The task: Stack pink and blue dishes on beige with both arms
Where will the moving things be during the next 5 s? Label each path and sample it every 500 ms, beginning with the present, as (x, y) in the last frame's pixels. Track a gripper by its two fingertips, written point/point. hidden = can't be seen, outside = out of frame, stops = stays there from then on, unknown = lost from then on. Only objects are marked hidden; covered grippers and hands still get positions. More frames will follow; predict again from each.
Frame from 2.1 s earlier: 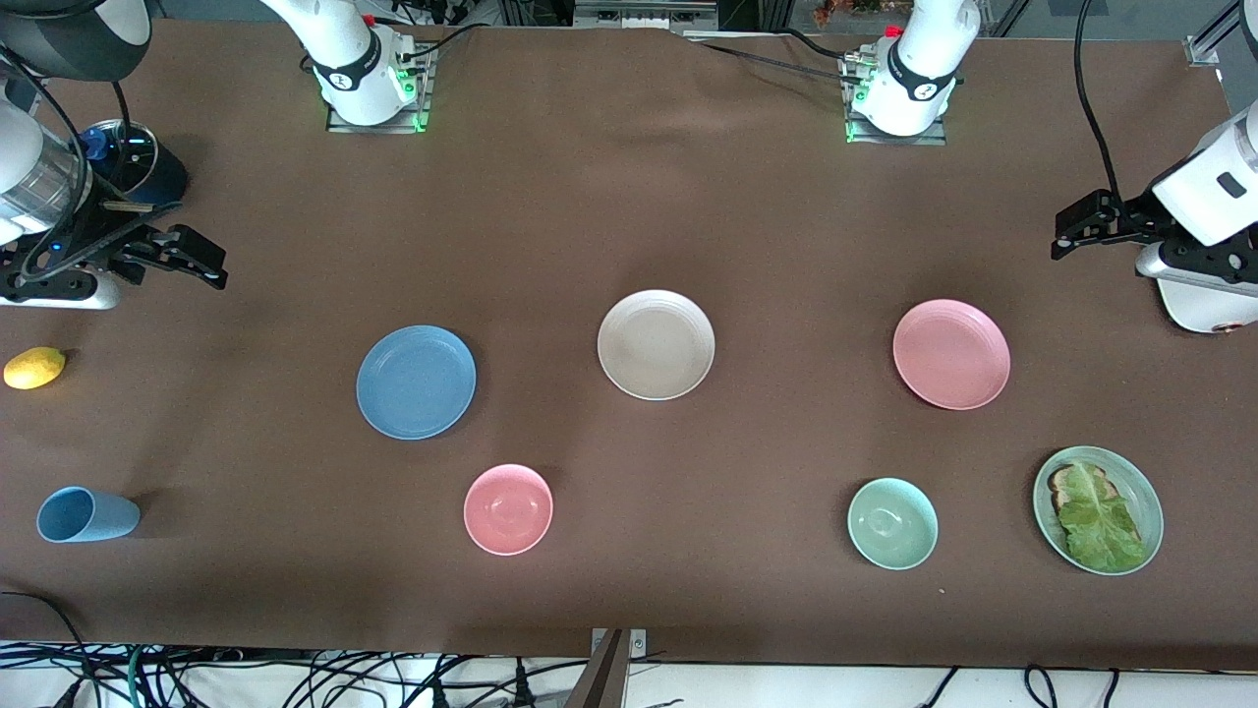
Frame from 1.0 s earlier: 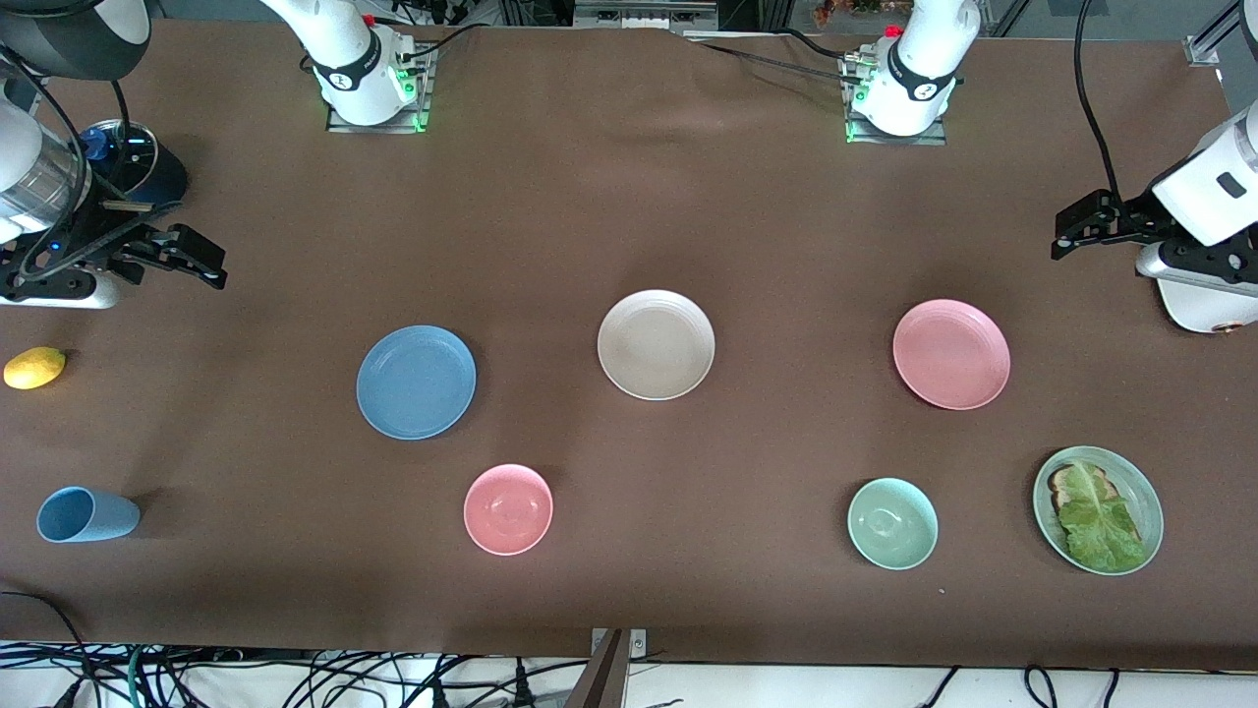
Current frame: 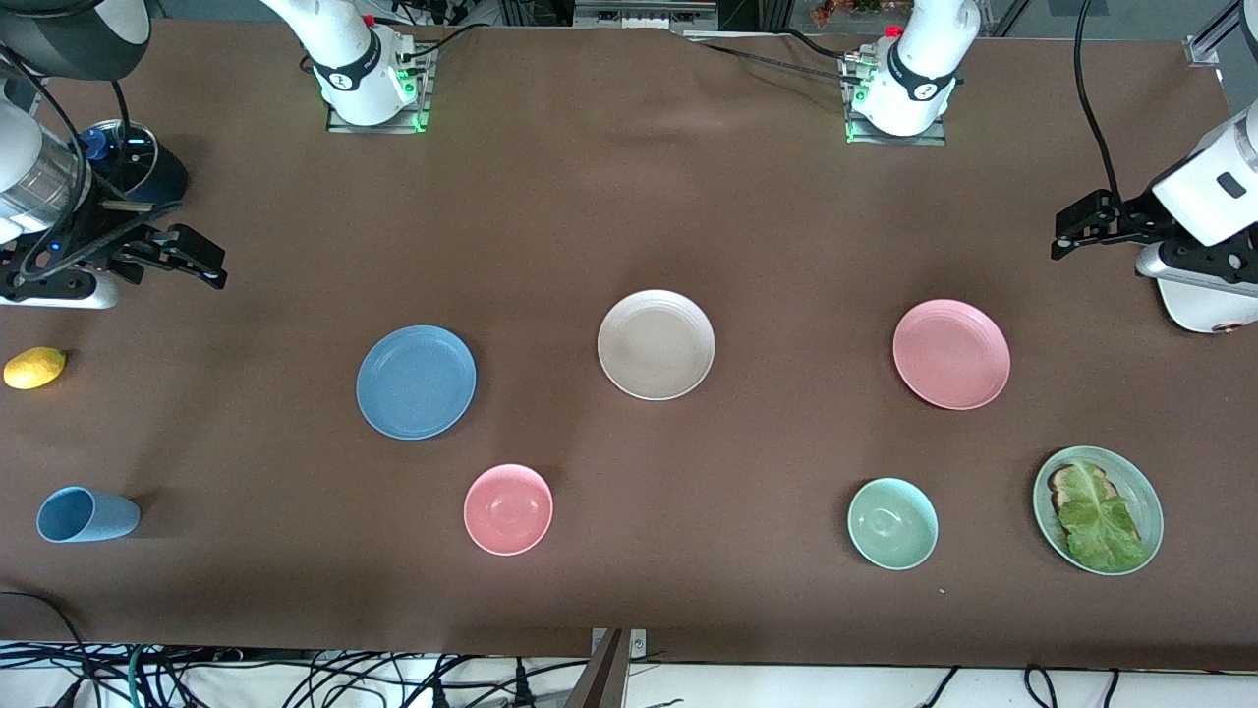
robot's left gripper: (1056, 252)/(1134, 268) (1056, 252)/(1134, 268) (1056, 252)/(1134, 268) (1054, 256)/(1132, 271) (1056, 280)/(1128, 292) (1011, 325)/(1070, 334) (1004, 350)/(1056, 355) (978, 346)/(1028, 353) (980, 345)/(1013, 350) (995, 349)/(1000, 350) (991, 349)/(994, 350)

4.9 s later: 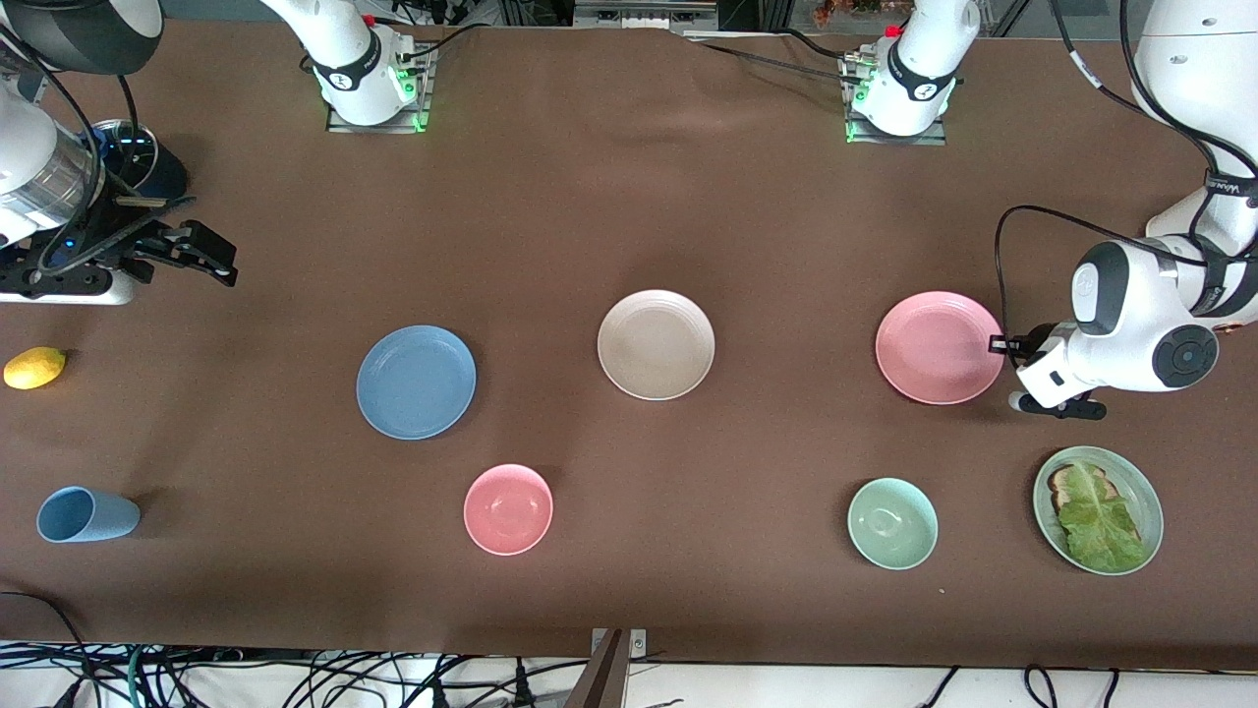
pink plate: (940, 348) (867, 362) (751, 342) (680, 333) (662, 342) stops
robot's left gripper: (997, 347)/(1000, 348) (923, 353)/(927, 353) (806, 330)/(809, 330) (732, 319)/(736, 319) (714, 333)/(730, 331) (757, 362)/(808, 352) (854, 372)/(907, 360) (950, 362)/(1007, 352) (1004, 345)/(1069, 337) (1047, 311)/(1118, 302) (1060, 286)/(1137, 282)
robot's right gripper: (155, 276)/(230, 279) (155, 276)/(230, 279) (155, 276)/(230, 279) (155, 276)/(230, 279) (155, 276)/(231, 279) (149, 279)/(225, 281) (145, 281)/(222, 284) (158, 288)/(232, 290) (213, 334)/(280, 332) (276, 393)/(334, 390) (331, 404)/(382, 401)

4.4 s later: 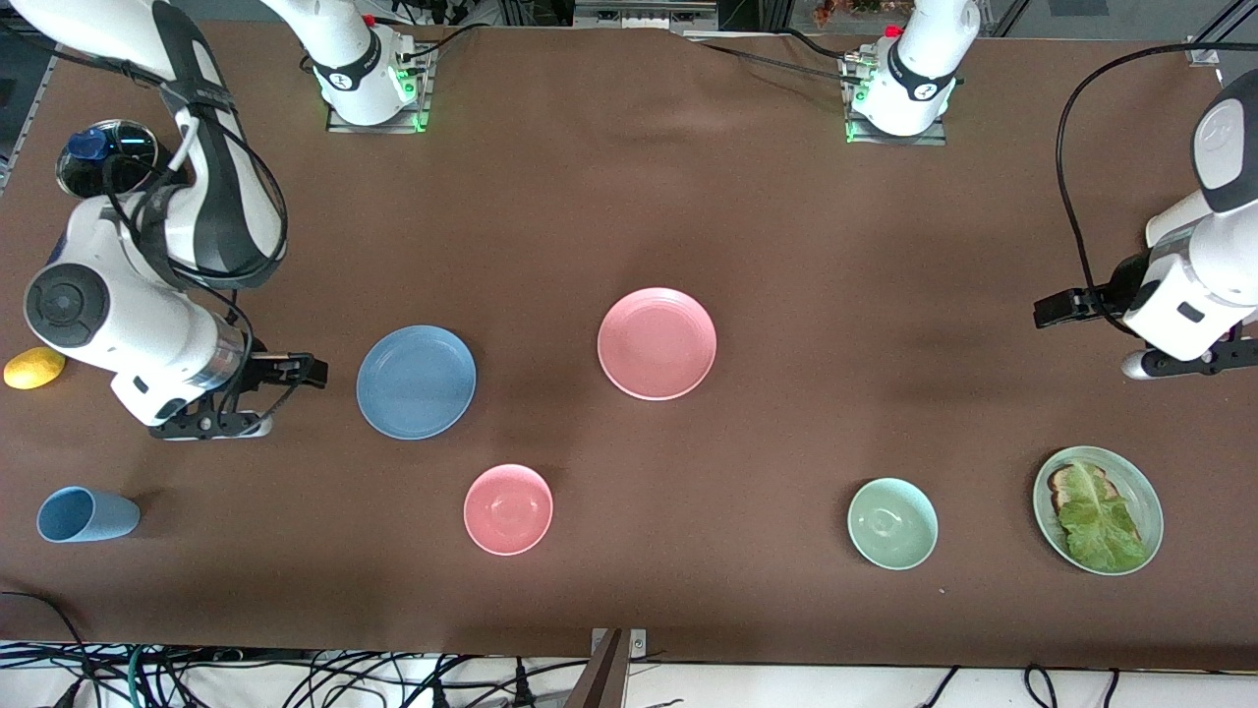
blue plate: (417, 382) (417, 382) (418, 382) (419, 382) (459, 379) (502, 377) (545, 374) (645, 359) (654, 356) (651, 348) (653, 341)
robot's left gripper: (1039, 320)/(1109, 311) (1061, 292)/(1136, 284) (1076, 276)/(1156, 278) (1078, 274)/(1159, 277) stops
robot's right gripper: (259, 382)/(319, 380) (320, 407)/(373, 404) (339, 392)/(386, 389) (358, 388)/(374, 387) (359, 392)/(361, 392) (355, 401)/(358, 400) (465, 370)/(468, 370) (587, 338)/(589, 339) (596, 335)/(599, 336) (592, 327)/(595, 327) (592, 322)/(594, 323)

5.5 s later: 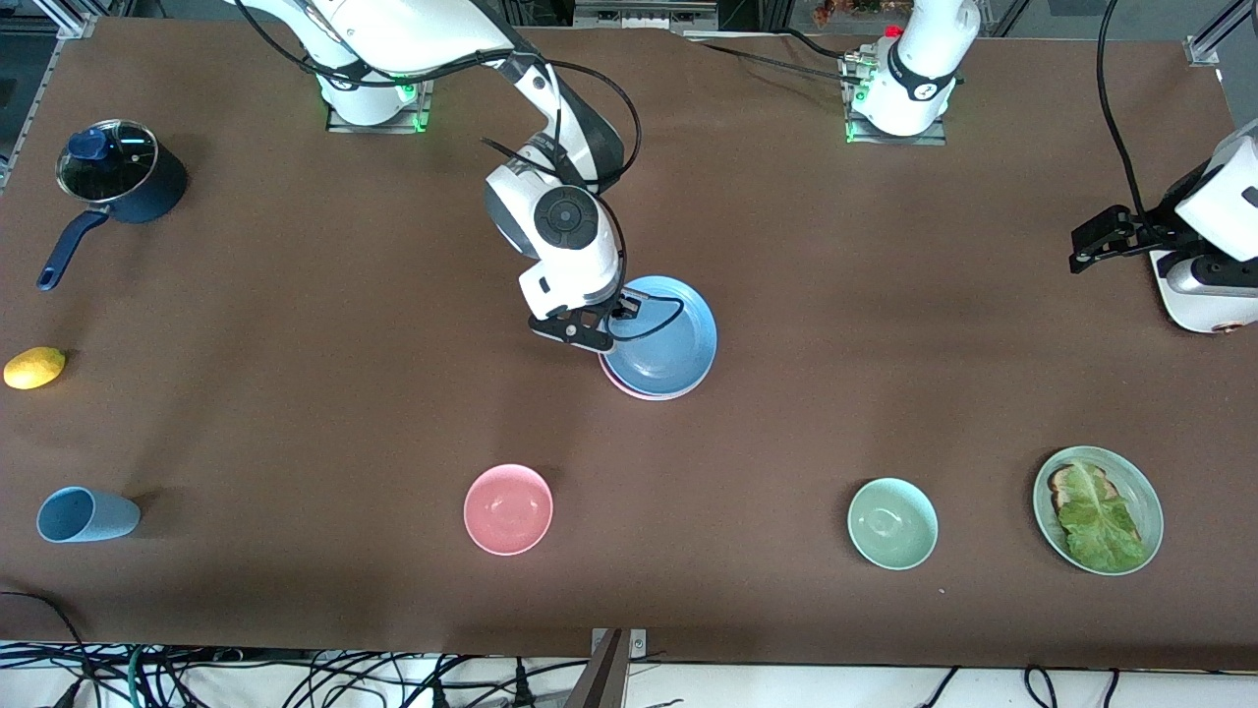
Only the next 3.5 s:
robot's right gripper: (602, 314)/(604, 315) (590, 314)/(614, 321) (516, 341)/(571, 356) (339, 348)/(404, 359) (195, 288)/(264, 289) (152, 262)/(227, 260) stops

